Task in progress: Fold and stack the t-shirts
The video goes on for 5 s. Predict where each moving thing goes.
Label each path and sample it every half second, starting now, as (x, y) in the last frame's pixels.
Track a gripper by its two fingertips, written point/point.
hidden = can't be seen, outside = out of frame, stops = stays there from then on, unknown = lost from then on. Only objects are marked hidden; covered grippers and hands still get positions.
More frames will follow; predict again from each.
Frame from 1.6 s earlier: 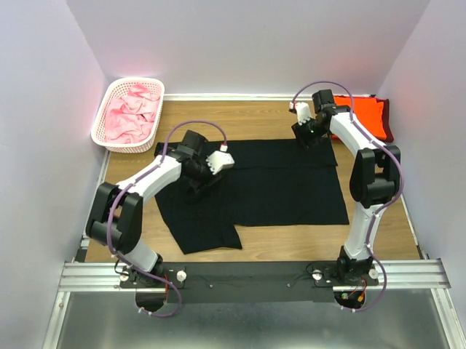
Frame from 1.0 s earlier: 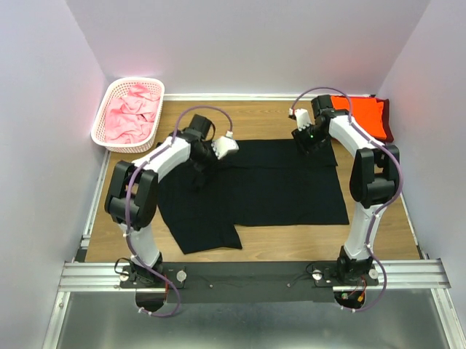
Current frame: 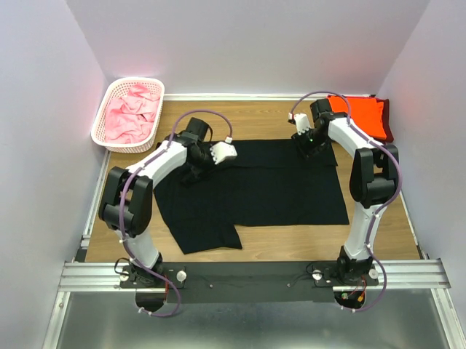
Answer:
robot's left gripper: (204, 169)/(207, 177) (205, 171)/(208, 179) (205, 170)/(207, 178) (208, 172)/(209, 177) (208, 178)/(209, 182) (206, 175)/(206, 175) (216, 179)/(216, 179) (227, 190)/(227, 193) (187, 176)/(190, 180) (176, 187)/(181, 191) (181, 187)/(186, 191)
robot's right gripper: (299, 162)/(303, 159) (299, 165)/(303, 162) (299, 166)/(304, 163) (300, 166)/(304, 164) (300, 166)/(304, 164) (300, 166)/(304, 164) (300, 166)/(304, 163) (300, 165)/(304, 163) (276, 171)/(279, 168) (231, 192)/(234, 188) (226, 194)/(230, 191)

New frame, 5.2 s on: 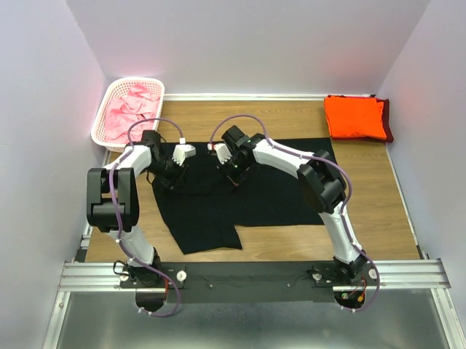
robot's left gripper: (183, 187)/(188, 192) (188, 190)/(192, 194) (192, 193)/(192, 193) (191, 193)/(192, 194) (191, 193)/(192, 194) (190, 192)/(190, 192) (191, 191)/(195, 196) (190, 193)/(194, 198) (197, 200)/(198, 201) (196, 203)/(198, 208) (188, 165)/(191, 169)
robot's right gripper: (228, 192)/(228, 192) (230, 192)/(230, 192) (228, 194)/(232, 192) (227, 195)/(230, 192) (228, 193)/(228, 193) (229, 186)/(229, 186) (237, 190)/(237, 190) (240, 187)/(240, 187) (240, 187)/(240, 187) (240, 188)/(243, 186) (283, 154)/(289, 152)

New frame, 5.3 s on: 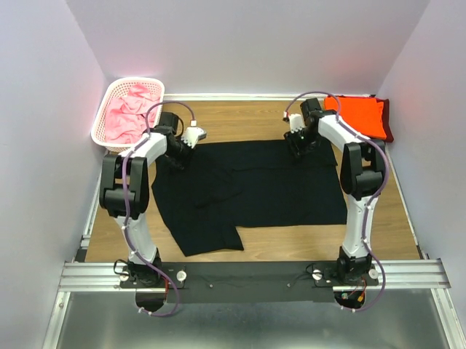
black t-shirt: (244, 190) (241, 173) (240, 170) stops
robot's left gripper: (186, 167)/(187, 168) (180, 143)/(184, 146) (170, 169)/(176, 179) (170, 194)/(173, 204) (168, 195)/(172, 204) (167, 195)/(171, 205) (168, 202)/(170, 213) (175, 207)/(175, 214) (169, 197)/(169, 197) (166, 202)/(166, 202) (166, 182)/(166, 182)
robot's right gripper: (291, 162)/(297, 159) (285, 146)/(296, 141) (306, 169)/(316, 159) (329, 212)/(334, 204) (336, 208)/(340, 200) (336, 208)/(338, 204) (338, 205)/(338, 205) (338, 204)/(338, 204) (338, 201)/(338, 201) (344, 199)/(344, 199) (344, 186)/(344, 186)

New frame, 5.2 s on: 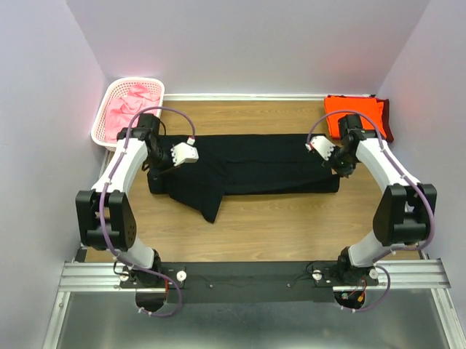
robot's left gripper: (168, 175)/(168, 175) (168, 159)/(168, 159) (170, 153)/(170, 153) (169, 151)/(169, 151) (170, 148)/(171, 150) (154, 159)/(160, 166) (158, 175)/(160, 177) (159, 186)/(159, 186) (158, 184)/(163, 190) (168, 198)/(171, 204) (173, 197)/(176, 203)
robot's right gripper: (341, 176)/(341, 176) (337, 165)/(337, 165) (334, 159)/(334, 159) (331, 157)/(331, 157) (329, 156)/(330, 153) (331, 162)/(340, 157) (326, 178)/(333, 177) (336, 189)/(336, 189) (321, 166)/(329, 164) (246, 188)/(252, 184) (223, 203)/(229, 199)

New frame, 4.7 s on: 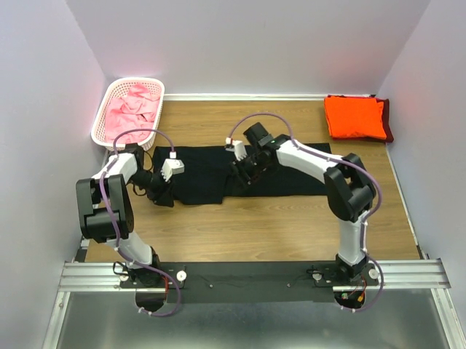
robot's left gripper: (171, 199)/(174, 205) (175, 197)/(177, 203) (179, 197)/(179, 197) (178, 180)/(179, 185) (186, 193)/(187, 207) (185, 187)/(185, 205) (191, 192)/(189, 209) (189, 187)/(189, 188) (188, 171)/(188, 171) (186, 146)/(186, 146) (190, 136)/(190, 136)
robot's right gripper: (233, 194)/(239, 190) (218, 202)/(223, 199) (219, 203)/(220, 203) (216, 183)/(216, 183) (222, 199)/(225, 198) (218, 203)/(224, 202) (217, 203)/(221, 203) (217, 201)/(217, 201) (218, 174)/(218, 174) (217, 164)/(217, 164) (221, 152)/(221, 152)

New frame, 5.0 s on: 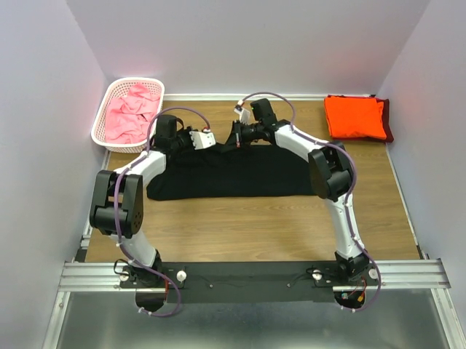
black t-shirt: (242, 170) (242, 170) (242, 171) (242, 171) (242, 171) (243, 170) (241, 174) (237, 179) stops
robot's left gripper: (190, 136)/(190, 136) (188, 137)/(188, 137) (188, 151)/(188, 151) (185, 164)/(189, 172) (188, 156)/(191, 159) (199, 166)/(201, 168) (212, 117)/(216, 120) (211, 119)/(216, 124) (233, 134)/(235, 137) (234, 146)/(236, 148) (229, 120)/(234, 125)
robot's right gripper: (221, 152)/(221, 152) (222, 153)/(222, 153) (223, 159)/(223, 159) (224, 167)/(228, 169) (247, 145)/(251, 145) (285, 164)/(288, 163) (266, 200)/(269, 198) (265, 193)/(268, 191) (262, 202)/(264, 201) (261, 178)/(264, 177) (254, 158)/(258, 158)

